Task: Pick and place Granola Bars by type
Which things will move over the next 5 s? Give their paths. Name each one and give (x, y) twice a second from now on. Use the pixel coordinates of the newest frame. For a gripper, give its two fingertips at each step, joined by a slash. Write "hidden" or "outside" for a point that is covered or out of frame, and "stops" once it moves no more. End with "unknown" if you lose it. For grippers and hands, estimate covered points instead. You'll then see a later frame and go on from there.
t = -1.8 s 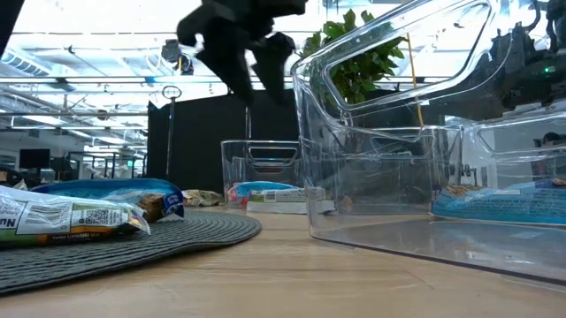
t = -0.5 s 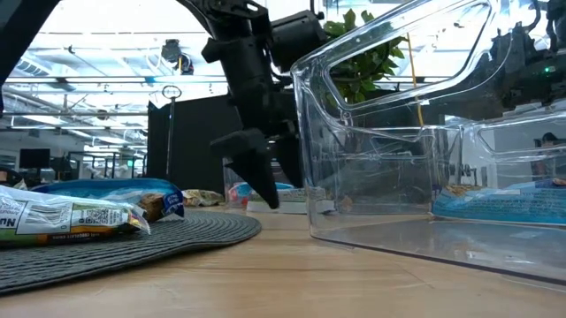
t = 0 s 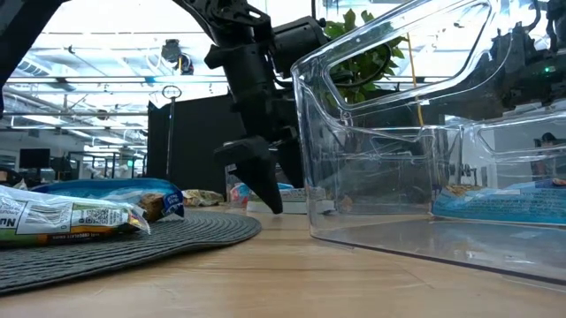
white and green granola bar: (290, 201) (286, 201) (283, 201) (276, 182) (246, 92) (178, 20) (203, 6) (281, 8) (325, 11) (343, 13) (286, 4)
robot's left gripper: (304, 194)/(282, 213) (299, 198)/(286, 209) (285, 206)/(284, 206) (283, 188)/(283, 188) (248, 84)/(248, 84) outside (201, 3)/(201, 2) outside (353, 19)/(353, 19) outside outside

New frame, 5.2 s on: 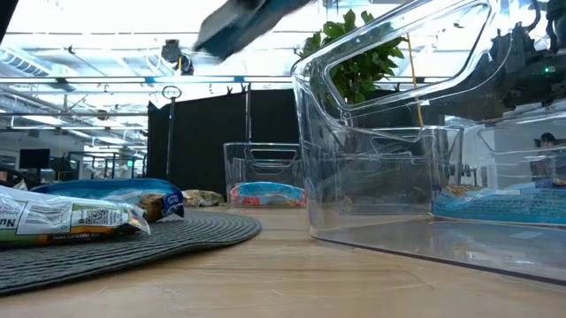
white and green granola bar: (256, 15) (244, 8) (248, 7) (310, 8) (371, 9) (406, 28) (428, 62) (429, 89) (427, 125) (428, 173) (429, 212)
clear plastic bin: (439, 141) (439, 141) (439, 141) (439, 141) (439, 141) (439, 141) (439, 141) (436, 141) (432, 142) (428, 143) (425, 143)
robot's left gripper: (254, 13)/(253, 13) outside outside outside outside outside (430, 45)/(429, 45) (404, 101)/(401, 101) (407, 101)/(397, 102) (423, 78)/(394, 78) outside

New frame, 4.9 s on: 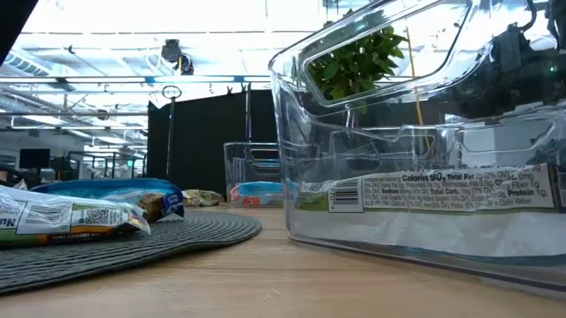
blue granola bar: (108, 199) (108, 199) (108, 199) (108, 199) (108, 199) (108, 199) (115, 199) (126, 199) (134, 196) (162, 155) (206, 91)
green and orange granola bar: (67, 217) (67, 217) (67, 217) (67, 217) (67, 217) (67, 217) (71, 216) (76, 215) (78, 215) (82, 213) (88, 212)
dark woven placemat: (111, 240) (111, 240) (111, 240) (111, 240) (111, 240) (111, 240) (114, 240) (120, 241) (123, 241) (125, 241) (128, 240)
robot's left gripper: outside outside (224, 55)/(212, 48) (161, 89)/(140, 74) (109, 158)/(71, 147) (102, 179)/(59, 165) (109, 222)/(73, 224) (125, 219)/(95, 222) (125, 215)/(121, 215) (140, 209)/(140, 209) (196, 119)/(196, 119)
robot's right gripper: (430, 100)/(432, 109) (430, 100)/(432, 109) (430, 100)/(432, 109) (430, 100)/(432, 109) (430, 100)/(432, 109) (430, 100)/(432, 109) (430, 100)/(432, 109) (430, 100)/(432, 109) (430, 100)/(432, 109) (430, 100)/(432, 109) (431, 68)/(428, 86)

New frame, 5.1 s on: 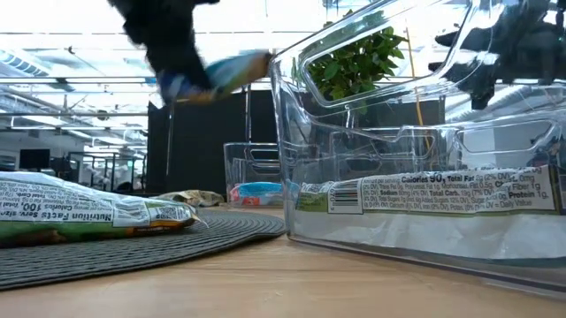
robot's left gripper: (216, 91)/(216, 91) (271, 11)/(271, 11) outside outside outside outside outside outside outside outside outside
robot's right gripper: (435, 45)/(429, 66) outside outside outside outside outside outside outside outside outside outside

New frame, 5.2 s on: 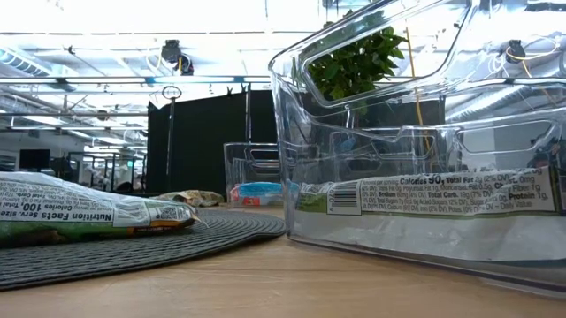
blue granola bar: hidden hidden (361, 25) (369, 93) (360, 147) (356, 168) hidden hidden hidden hidden hidden
robot's left gripper: outside outside (263, 17)/outside (211, 23)/(215, 1) (186, 27)/(188, 4) (182, 27)/(183, 4) (177, 29)/(177, 8) (176, 30)/(176, 8) (175, 28)/(173, 2) stops
robot's right gripper: outside outside outside (342, 71)/(342, 71) (343, 133)/(343, 132) (340, 154)/(340, 153) (349, 167)/(348, 166) (348, 170)/(348, 167) (355, 174)/(353, 166) (354, 141)/(352, 132) (350, 75)/(350, 68)

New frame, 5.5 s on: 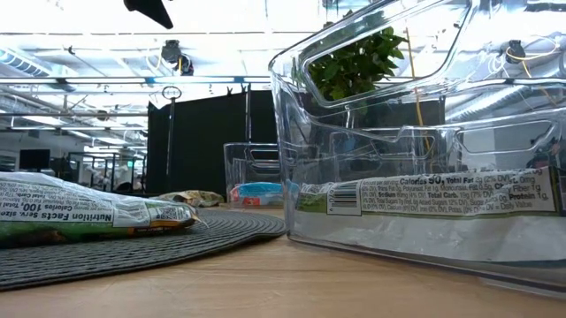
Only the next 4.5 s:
robot's left gripper: (174, 28)/(175, 1) (173, 29)/(177, 0) (171, 29)/outside (168, 30)/(171, 0) (167, 30)/outside (167, 30)/outside (168, 30)/outside (170, 30)/outside (178, 28)/outside (176, 30)/(188, 2)
robot's right gripper: outside outside (341, 85)/(343, 83) (365, 145)/(364, 141) (362, 175)/(361, 170) (369, 192)/(369, 187) (367, 169)/(367, 169) (365, 110)/(365, 110) outside outside

